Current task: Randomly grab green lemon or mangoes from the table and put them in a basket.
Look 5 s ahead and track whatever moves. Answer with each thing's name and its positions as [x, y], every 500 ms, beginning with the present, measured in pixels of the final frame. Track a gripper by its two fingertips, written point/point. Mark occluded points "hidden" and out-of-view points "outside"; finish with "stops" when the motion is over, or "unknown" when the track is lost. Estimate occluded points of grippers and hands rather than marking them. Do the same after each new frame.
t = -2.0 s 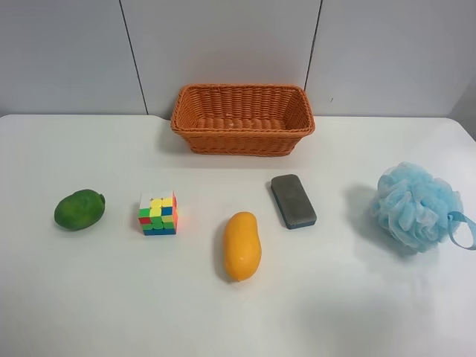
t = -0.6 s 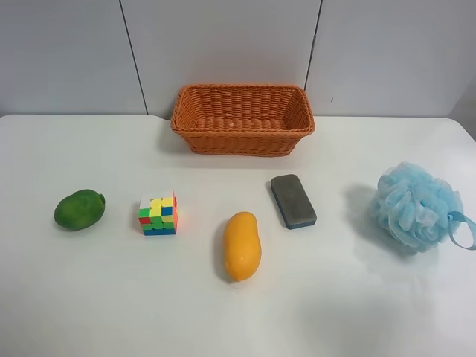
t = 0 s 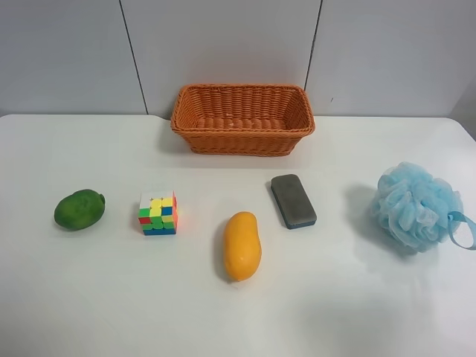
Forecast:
yellow-orange mango: [242, 246] [242, 246] [242, 246] [242, 246] [242, 246] [242, 246] [241, 246] [239, 245] [241, 236] [242, 200] [229, 122]
black robot gripper: outside [19, 160]/[106, 161] [64, 185]/[146, 184] [121, 217]/[197, 212] [177, 249]/[248, 241] [204, 253]/[271, 244] [211, 257]/[271, 252] [220, 255]/[261, 251] [223, 247]/[265, 242] [221, 211]/[268, 204] [208, 130]/[254, 124]

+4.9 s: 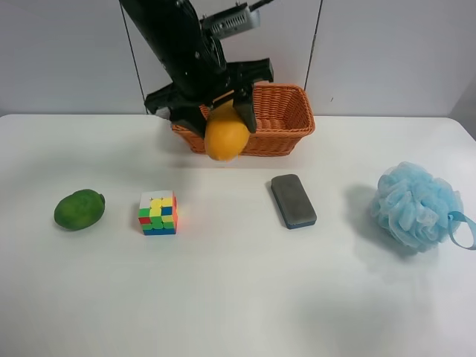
yellow-orange mango: [228, 129] [236, 87] [240, 95] [236, 112] [234, 120] stops
black robot gripper: [205, 138]/[254, 132] [219, 91]/[258, 88] [225, 93]/[259, 92] [217, 100]/[259, 100] [193, 96]/[241, 98] [149, 80]/[206, 86] [105, 64]/[170, 73] [19, 93]/[95, 109] outside outside outside

